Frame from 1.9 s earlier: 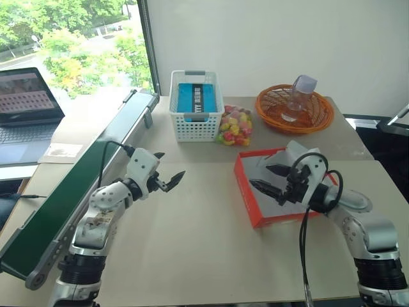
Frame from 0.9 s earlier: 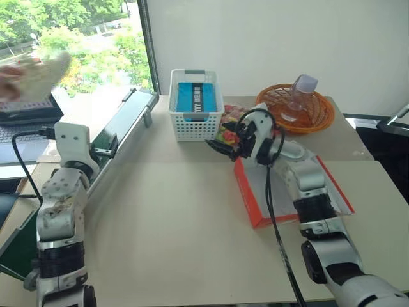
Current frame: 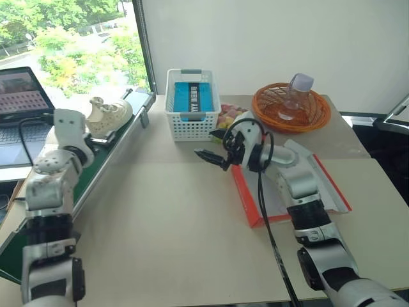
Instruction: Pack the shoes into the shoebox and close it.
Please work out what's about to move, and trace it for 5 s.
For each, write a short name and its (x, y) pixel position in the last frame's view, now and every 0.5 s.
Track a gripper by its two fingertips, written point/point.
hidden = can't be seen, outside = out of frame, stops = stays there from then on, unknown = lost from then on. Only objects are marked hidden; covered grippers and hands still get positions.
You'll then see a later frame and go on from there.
cream clog shoe: (109, 118) (95, 141) (93, 143) (95, 138) (161, 109) (213, 115) (230, 123) (233, 123) (238, 122) (275, 107) (281, 176)
left gripper: (89, 128)/(114, 131) (79, 135)/(98, 145) (87, 139)/(101, 147) (98, 134)/(109, 141) (161, 113)/(172, 116) (211, 119)/(221, 123) (228, 126)/(238, 131) (229, 129)/(240, 134) (214, 124)/(226, 132) (195, 136)/(206, 148) (202, 144)/(213, 156)
right gripper: (209, 132)/(194, 151) (212, 134)/(196, 153) (213, 134)/(198, 153) (215, 133)/(199, 153) (225, 103)/(219, 104) (248, 98)/(240, 99) (254, 91)/(247, 92) (247, 104)/(239, 105) (250, 103)/(244, 105) (283, 87)/(277, 89) (281, 158)/(276, 162)

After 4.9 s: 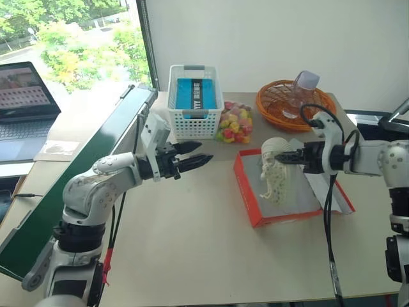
cream clog shoe: (278, 171) (292, 193) (296, 189) (298, 188) stops
cream clog shoe: hidden hidden hidden hidden hidden hidden hidden (117, 117) (107, 130) (90, 152) (132, 122)
red shoebox with hinged lid: (288, 186) (293, 192) (297, 191) (299, 192) stops
left gripper: (203, 143)/(213, 155) (201, 147)/(213, 159) (201, 150)/(213, 161) (196, 148)/(209, 159) (183, 141)/(199, 153) (156, 136)/(178, 148) (128, 135)/(150, 144) (99, 134)/(123, 140) (79, 130)/(104, 134) (96, 139)/(108, 143) (132, 111)/(144, 113)
right gripper: (279, 154)/(274, 157) (288, 176)/(284, 180) (289, 172)/(285, 176) (285, 163)/(279, 171) (273, 144)/(264, 159) (250, 136)/(240, 157) (232, 143)/(221, 165) (214, 150)/(202, 172) (202, 152)/(191, 175) (204, 149)/(193, 173) (214, 129)/(200, 145)

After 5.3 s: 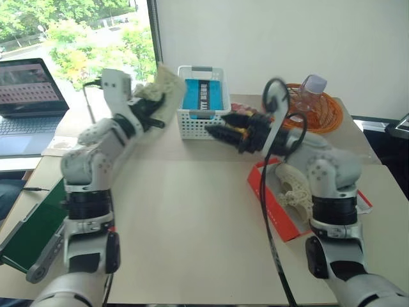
cream clog shoe: (158, 104) (216, 108) (229, 108) (249, 95) (276, 100) (295, 180) (297, 179) (291, 193) (287, 206) (286, 211) (284, 210)
red shoebox with hinged lid: (302, 193) (302, 193) (302, 193) (302, 193) (302, 193) (302, 193) (302, 193) (302, 193) (299, 199) (297, 203) (293, 202)
left gripper: (153, 93)/(165, 94) (215, 94)/(225, 96) (228, 97)/(238, 100) (209, 117)/(220, 122) (195, 140)/(207, 147) (206, 157)/(218, 166) (203, 159)/(215, 168) (201, 159)/(213, 168) stops
right gripper: (220, 116)/(204, 128) (240, 78)/(233, 79) (240, 85)/(233, 87) (265, 72)/(258, 74) (288, 75)/(282, 77) (291, 155)/(287, 158) (291, 155)/(287, 159) (285, 172)/(281, 176) (279, 185)/(273, 189) (276, 191)/(272, 196) (270, 197)/(266, 203)

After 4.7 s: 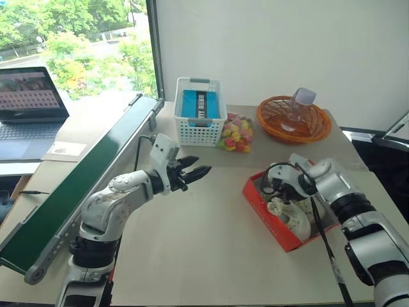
cream clog shoe: (300, 196) (296, 195) (293, 196) (291, 197) (293, 194) (298, 192) (297, 191) (292, 187) (287, 184) (282, 181) (278, 180)
cream clog shoe: (286, 212) (283, 209) (279, 209) (277, 211) (278, 209) (286, 210) (286, 209) (282, 206) (278, 203) (273, 200) (267, 197)
red shoebox with hinged lid: (297, 203) (291, 201) (287, 199) (284, 199) (287, 198) (296, 198) (297, 198) (293, 194) (288, 191) (284, 189) (282, 184)
left gripper: (199, 158)/(212, 167) (200, 157)/(213, 166) (202, 156)/(215, 165) (205, 155)/(217, 165) (209, 157)/(221, 167) (219, 166)/(228, 180) (223, 171)/(229, 188) (219, 171)/(225, 189) (216, 171)/(223, 189) stops
right gripper: (273, 194)/(270, 199) (267, 200)/(264, 205) (261, 198)/(258, 205) (255, 192)/(252, 200) (264, 170)/(255, 186) (327, 168)/(310, 180) (360, 189)/(345, 196) (353, 215)/(346, 217) (340, 216)/(337, 217) (325, 200)/(322, 203) (322, 192)/(319, 196)

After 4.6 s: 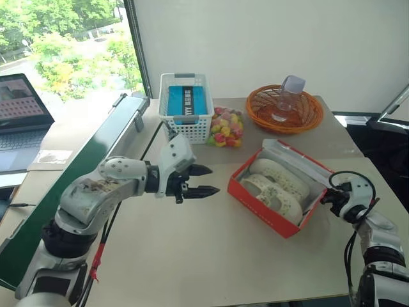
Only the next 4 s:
cream clog shoe: (272, 199) (265, 197) (259, 195) (254, 193) hidden hidden hidden hidden hidden
red shoebox with hinged lid: (282, 187) (282, 183) (283, 179) (283, 174) (262, 190) (251, 201) stops
left gripper: (213, 172)/(220, 190) (214, 169)/(221, 188) (215, 167)/(221, 185) (215, 164)/(220, 182) (213, 162)/(218, 181) (211, 161)/(217, 179) (207, 164)/(214, 182) (201, 172)/(207, 190) (194, 171)/(199, 189)
right gripper: (323, 198)/(320, 201) (321, 191)/(318, 195) (320, 184)/(316, 188) (318, 177)/(313, 181) (288, 170)/(283, 172) (247, 178)/(243, 181) (232, 193)/(228, 197) (258, 181)/(251, 192) (289, 169)/(277, 189)

